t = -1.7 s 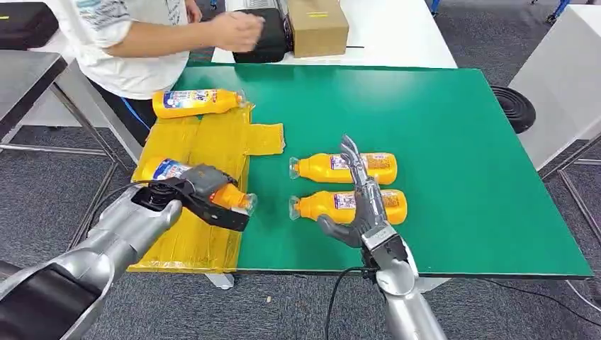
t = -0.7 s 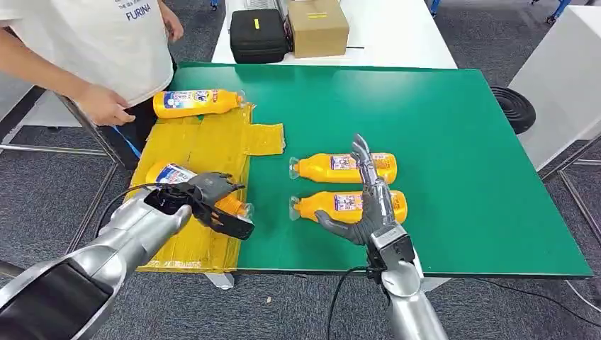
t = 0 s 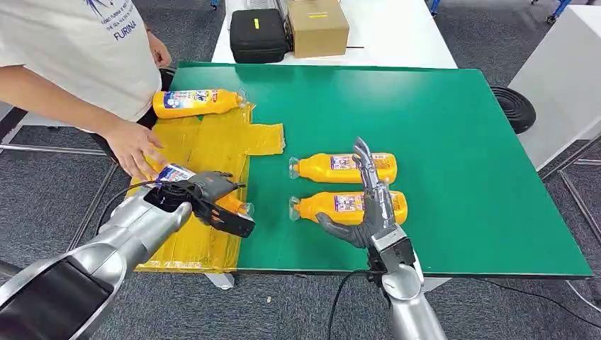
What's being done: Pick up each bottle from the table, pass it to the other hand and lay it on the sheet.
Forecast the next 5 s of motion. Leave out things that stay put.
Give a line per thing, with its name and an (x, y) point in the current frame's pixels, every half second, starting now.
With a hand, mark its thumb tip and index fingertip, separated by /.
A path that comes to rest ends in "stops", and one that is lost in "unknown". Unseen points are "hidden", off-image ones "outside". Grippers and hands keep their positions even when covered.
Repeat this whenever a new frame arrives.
orange detergent bottle: (198, 192) (200, 187) (195, 173) (191, 153) (198, 127) (197, 119) stops
left robot hand: (222, 218)/(245, 185) (217, 208)/(238, 176) (211, 193)/(232, 158) (205, 180)/(224, 138) (202, 190)/(202, 129) (207, 199)/(185, 139) (205, 208)/(181, 148) (198, 215)/(172, 157) (193, 220)/(164, 164) (189, 225)/(160, 169) (189, 227)/(160, 172)
right robot hand: (317, 215)/(358, 139) (321, 217)/(361, 142) (325, 217)/(366, 143) (329, 218)/(367, 145) (336, 214)/(358, 148) (359, 186)/(364, 141) (355, 195)/(350, 145) (343, 195)/(337, 144) (337, 198)/(331, 147) (339, 206)/(334, 154) (344, 215)/(332, 162)
human hand on the left: (163, 146)/(167, 163) (175, 151)/(173, 166) (171, 145)/(171, 157) (167, 133)/(169, 145) (176, 114)/(177, 129) (175, 109)/(173, 122) (162, 105)/(162, 118) (116, 97)/(112, 106) (77, 93)/(70, 100) (45, 95)/(39, 103) (29, 103)/(23, 111)
human hand on the right: (158, 62)/(164, 67) (155, 61)/(161, 67) (154, 62)/(161, 67) (155, 62)/(161, 68) (156, 62)/(162, 67) (159, 60)/(166, 65) (163, 52)/(169, 57) (168, 44)/(174, 49) (171, 39)/(177, 44) outside outside

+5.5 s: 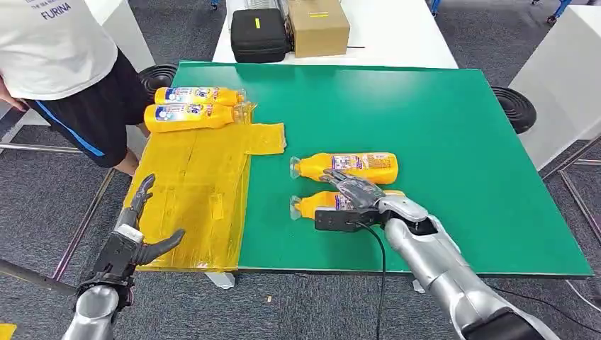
orange detergent bottle: (350, 207) (350, 208) (353, 210) (350, 211) (322, 183) (297, 171) (276, 175) (267, 172) (257, 177) (253, 180) (249, 182)
left robot hand: (183, 231)/(154, 175) (184, 231)/(155, 175) (186, 229)/(157, 173) (186, 227)/(157, 172) (187, 220)/(157, 167) (207, 213)/(189, 167) (241, 208)/(240, 169) (252, 201)/(253, 144) (266, 194)/(265, 136) (271, 194)/(267, 138) (266, 194)/(262, 141)
right robot hand: (332, 223)/(321, 175) (343, 228)/(334, 187) (348, 228)/(342, 192) (349, 229)/(341, 193) (326, 205)/(326, 165) (303, 197)/(308, 154) (285, 202)/(290, 158) (275, 200)/(281, 156) (263, 207)/(271, 161) (258, 212)/(266, 164) (255, 213)/(263, 166)

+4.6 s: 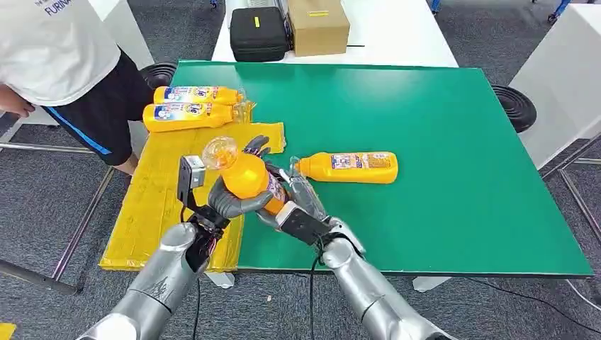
orange detergent bottle: (253, 180) (248, 182) (242, 184) (238, 184) (238, 183) (211, 167) (173, 149) (167, 159) (162, 170) (166, 186) (172, 193)
left robot hand: (271, 194)/(267, 138) (265, 194)/(261, 142) (258, 193)/(256, 146) (254, 192)/(254, 159) (256, 189)/(252, 156) (231, 177)/(230, 139) (194, 164)/(202, 125) (193, 178)/(204, 144) (193, 191)/(205, 163) (194, 209)/(209, 176) (198, 216)/(218, 175)
right robot hand: (257, 212)/(266, 164) (254, 213)/(262, 166) (251, 215)/(258, 168) (248, 217)/(254, 169) (250, 225)/(256, 171) (268, 229)/(267, 177) (292, 229)/(282, 183) (304, 226)/(295, 178) (316, 223)/(307, 174) (319, 221)/(312, 173) (319, 221)/(313, 174)

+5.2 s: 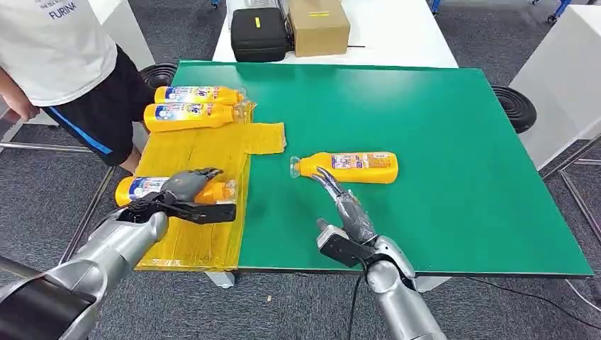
left robot hand: (200, 216)/(223, 172) (202, 215)/(225, 171) (203, 209)/(226, 168) (204, 195)/(222, 156) (209, 188)/(214, 148) (224, 193)/(213, 140) (227, 193)/(213, 137) (229, 190)/(214, 135) (232, 192)/(217, 138) (235, 194)/(222, 140) (237, 193)/(224, 139)
right robot hand: (319, 222)/(313, 175) (321, 220)/(314, 174) (322, 219)/(317, 173) (324, 217)/(319, 171) (336, 205)/(336, 162) (377, 166)/(392, 129) (385, 178)/(387, 133) (375, 186)/(373, 140) (385, 188)/(387, 143) (397, 198)/(401, 154) (401, 210)/(406, 168)
human hand on the left: (39, 110)/(31, 118) (37, 111)/(30, 118) (38, 111)/(31, 118) (54, 110)/(47, 117) (96, 108)/(90, 115) (102, 106)/(96, 113) (105, 113)/(98, 122) (104, 125)/(97, 135) (100, 132)/(93, 141) (133, 109)/(127, 120) (259, 122)/(260, 136)

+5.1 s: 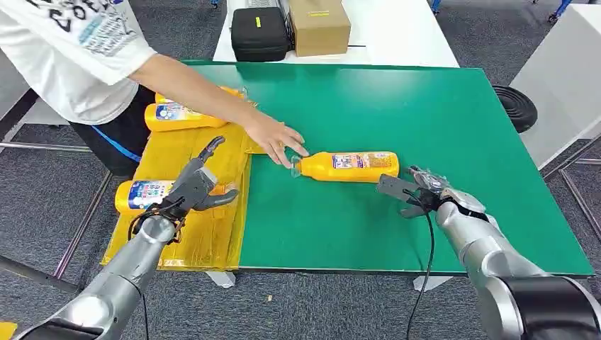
orange detergent bottle: (175, 195) (175, 195) (175, 195) (175, 195) (175, 195) (181, 165) (183, 147) (184, 140) stops
orange detergent bottle: (345, 168) (345, 179) (349, 189) (349, 189) (349, 189) (349, 189) (349, 190) (350, 194) (348, 188) (338, 168) (328, 148)
left robot hand: (238, 192)/(224, 138) (237, 193)/(222, 141) (229, 202)/(212, 149) (229, 202)/(214, 149) (231, 200)/(216, 147) (233, 200)/(219, 147) (236, 199)/(224, 146) (238, 199)/(225, 146) (236, 198)/(224, 147) (232, 196)/(219, 149) (227, 194)/(215, 151)
right robot hand: (400, 212)/(407, 170) (411, 177)/(415, 129) (390, 131)/(398, 80) (361, 161)/(365, 123) (360, 183)/(361, 138) (358, 204)/(356, 159) (358, 211)/(354, 165) (359, 212)/(355, 171) (356, 205)/(355, 171) (345, 193)/(352, 155) (333, 180)/(348, 139)
human hand on the left: (303, 141)/(308, 155) (306, 162)/(303, 186) (309, 177)/(310, 200) (233, 105)/(232, 122) (173, 176)/(162, 190) (161, 153)/(164, 175) (164, 129)/(170, 152) (168, 114)/(174, 134) (172, 101)/(176, 118) outside outside

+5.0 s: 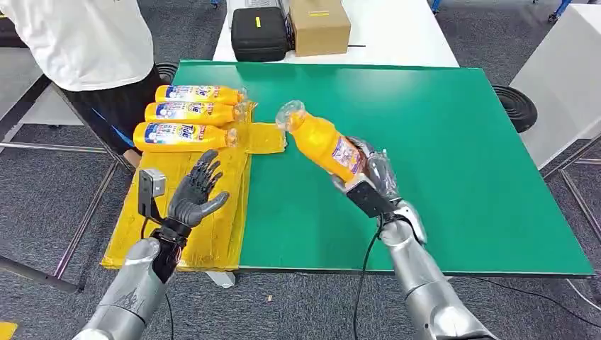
orange detergent bottle: (328, 148) (305, 162) (282, 175) (265, 184) (263, 185) (250, 178) (192, 147) (177, 156) (172, 175) (172, 185) (175, 191)
left robot hand: (227, 194)/(215, 151) (245, 197)/(235, 147) (262, 200)/(255, 142) (272, 198)/(268, 142) (271, 196)/(273, 157) (263, 188)/(262, 151) (223, 153)/(210, 112) (208, 168)/(204, 132) (199, 196)/(209, 167) (198, 209)/(216, 181) (202, 214)/(223, 182)
right robot hand: (333, 180)/(348, 139) (309, 194)/(325, 152) (284, 208)/(301, 165) (266, 217)/(283, 173) (261, 221)/(280, 175) (262, 229)/(279, 173) (286, 230)/(281, 181) (316, 224)/(306, 173) (347, 216)/(336, 162) (361, 212)/(350, 158) (362, 211)/(353, 159)
human hand on the left: outside outside outside (36, 107)/(27, 122) (39, 105)/(32, 121) (40, 105)/(37, 119) (38, 100)/(51, 110) (48, 87)/(62, 101) (62, 72)/(73, 93) (68, 74)/(77, 95) (68, 85)/(76, 106)

